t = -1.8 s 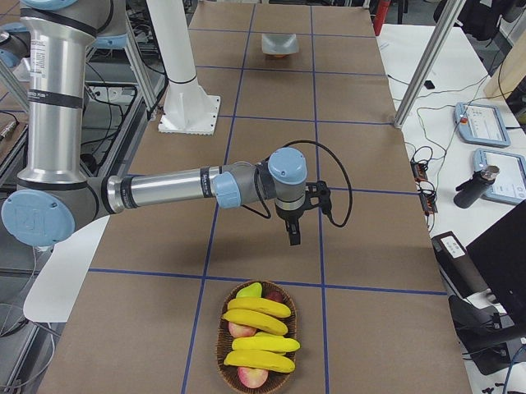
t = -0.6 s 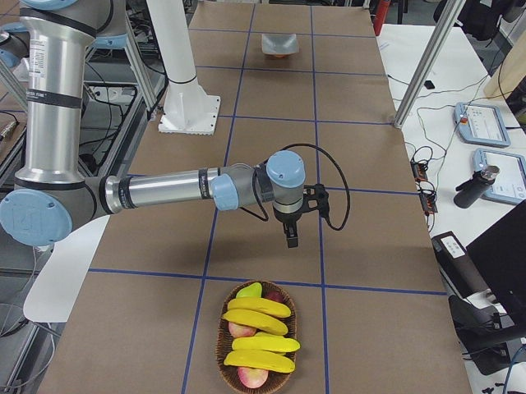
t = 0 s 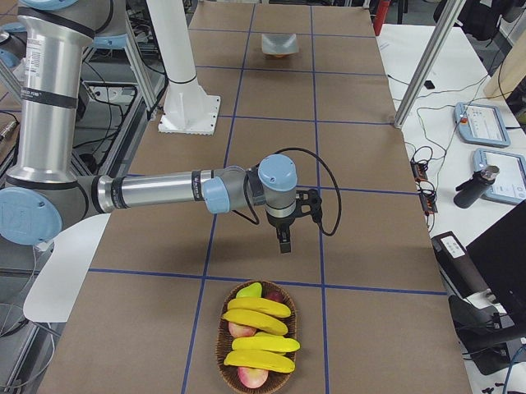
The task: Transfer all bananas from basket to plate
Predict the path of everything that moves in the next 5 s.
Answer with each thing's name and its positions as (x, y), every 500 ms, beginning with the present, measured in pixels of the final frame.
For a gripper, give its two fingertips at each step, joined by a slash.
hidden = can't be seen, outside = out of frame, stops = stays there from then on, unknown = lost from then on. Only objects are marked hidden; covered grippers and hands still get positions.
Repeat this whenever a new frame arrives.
yellow banana: (259, 306) (259, 306) (259, 306) (259, 306) (259, 306) (258, 307) (257, 307) (261, 298) (274, 272) (287, 246) (296, 212)
robot's right gripper: (281, 222)/(285, 249) (279, 247)/(282, 273) (290, 271)/(292, 297) (289, 280)/(290, 306) (285, 282)/(287, 306) (279, 291)/(282, 316) (277, 299)/(279, 316) (278, 302)/(279, 314) (286, 298)/(288, 309) (300, 262)/(301, 274) (321, 206)/(321, 216)

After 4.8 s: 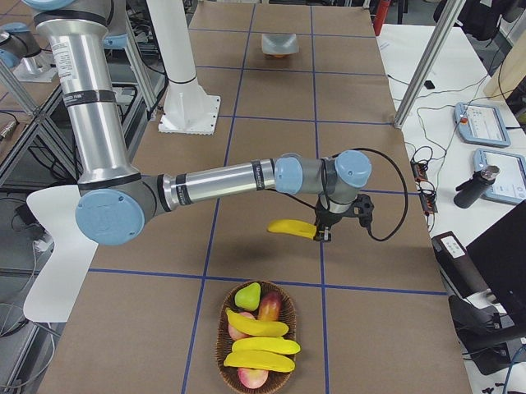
yellow banana: (296, 229) (297, 180) (298, 133) (294, 114) (289, 95) hidden hidden hidden hidden hidden hidden
robot's left gripper: outside (309, 10)/(307, 14) (310, 31)/(308, 34) (306, 54)/(302, 54) (300, 65)/(293, 62) (291, 71)/(283, 67) (288, 74)/(280, 69) (287, 75)/(279, 71) (285, 77)/(279, 73) (283, 77)/(280, 75) (288, 60)/(287, 59)
robot's right gripper: (316, 228)/(316, 239) (322, 173)/(323, 182) (313, 130)/(312, 139) (306, 104)/(306, 112) (303, 90)/(304, 98) (304, 82)/(304, 89) (304, 75)/(303, 83) (304, 72)/(303, 80) (304, 70)/(303, 78) (304, 68)/(303, 80) (311, 83)/(309, 103)

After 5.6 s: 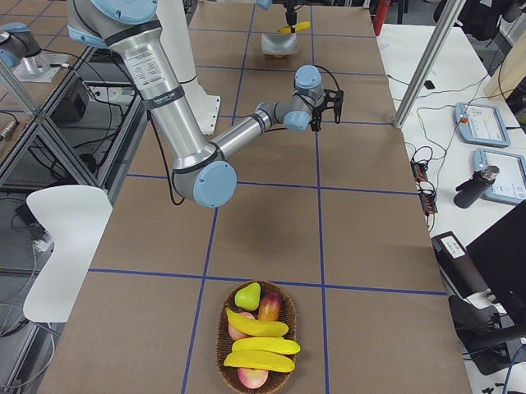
yellow banana: (295, 28) (287, 35) (282, 40) stops
robot's left gripper: (291, 33)/(293, 34) (281, 42)/(282, 43) (277, 42)/(278, 44) (280, 32)/(283, 35) (289, 25)/(291, 26) (294, 26)/(296, 27) stops
robot's right gripper: (322, 108)/(318, 128) (322, 113)/(318, 132) (321, 114)/(317, 133) (320, 115)/(316, 134) (320, 147)/(317, 166) (311, 210)/(309, 233) (274, 273)/(268, 301) (249, 303)/(239, 334) (247, 308)/(235, 337) (249, 309)/(237, 338) (253, 306)/(242, 334)

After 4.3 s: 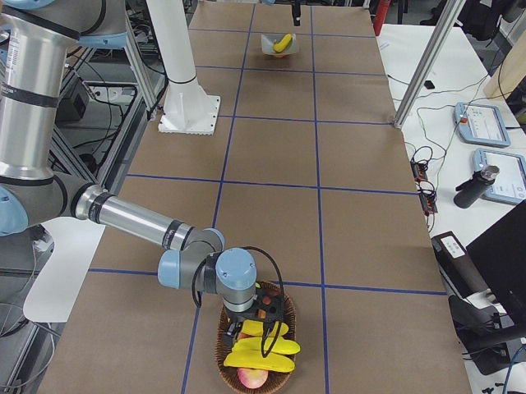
yellow banana: (256, 325) (256, 324) (257, 323) (261, 316) (267, 303) (282, 277) (316, 219) (345, 164) (333, 132) (321, 99) (310, 69)
robot's left gripper: (296, 27)/(298, 27) (295, 26)/(297, 27) (295, 26)/(297, 26) (295, 26)/(297, 26) (295, 26)/(297, 26) (297, 27)/(299, 28) (313, 35)/(315, 35) (323, 49)/(326, 49) (323, 60)/(328, 58) (317, 61)/(324, 56) (313, 59)/(321, 52)
robot's right gripper: (248, 309)/(236, 338) (251, 307)/(239, 336) (254, 308)/(245, 331) (255, 308)/(250, 321) (259, 297)/(254, 310) (277, 277)/(274, 291) (323, 219)/(320, 231) (338, 154)/(334, 163) (322, 107)/(317, 115) (309, 81)/(305, 90) (299, 62)/(295, 72)

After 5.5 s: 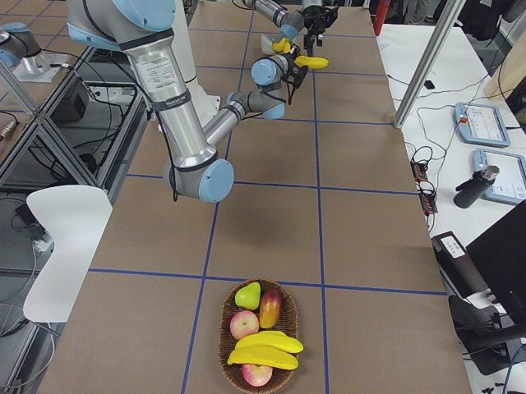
yellow banana: (307, 61) (306, 57) (306, 55) (305, 54) (303, 53) (300, 48) (295, 33) (293, 23) (293, 21) (293, 18) (286, 24)
robot's left gripper: (310, 58)/(319, 48) (306, 62)/(314, 51) (304, 62)/(312, 52) (302, 62)/(307, 56) (301, 62)/(305, 57) (304, 57)/(307, 53) (303, 35)/(307, 33) (291, 30)/(295, 29) (292, 28)/(296, 28) (293, 24)/(296, 26) (284, 19)/(288, 22)
robot's right gripper: (298, 54)/(294, 63) (297, 49)/(292, 58) (297, 48)/(292, 57) (297, 47)/(292, 56) (297, 43)/(289, 61) (297, 67)/(289, 88) (305, 100)/(298, 121) (316, 126)/(312, 147) (320, 134)/(317, 156) (321, 140)/(320, 162) (320, 147)/(320, 168)

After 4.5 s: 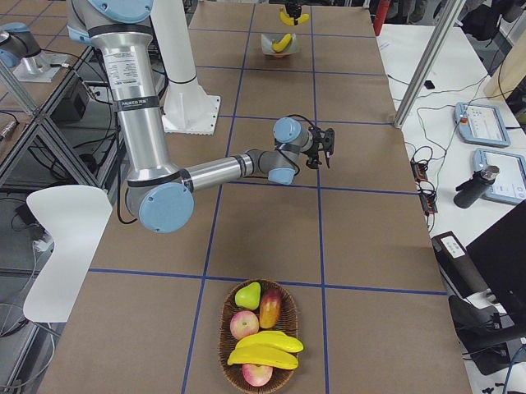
yellow banana: (293, 18) (285, 25) (277, 31) (272, 35) (272, 37) (278, 43) stops
robot's left gripper: (292, 23)/(295, 25) (283, 20)/(288, 23) (275, 32)/(280, 34) (271, 36)/(277, 39) (271, 36)/(276, 39) (270, 36)/(279, 41) (270, 33)/(282, 40) (281, 33)/(293, 39) (290, 36)/(300, 40) (295, 39)/(305, 43) (297, 39)/(307, 43)
robot's right gripper: (321, 141)/(320, 163) (320, 147)/(320, 168) (320, 148)/(320, 169) (321, 148)/(320, 169) (321, 146)/(320, 167) (322, 145)/(321, 166) (327, 147)/(326, 169) (334, 172)/(333, 195) (327, 224)/(327, 249) (308, 281)/(306, 313) (276, 323)/(273, 360)

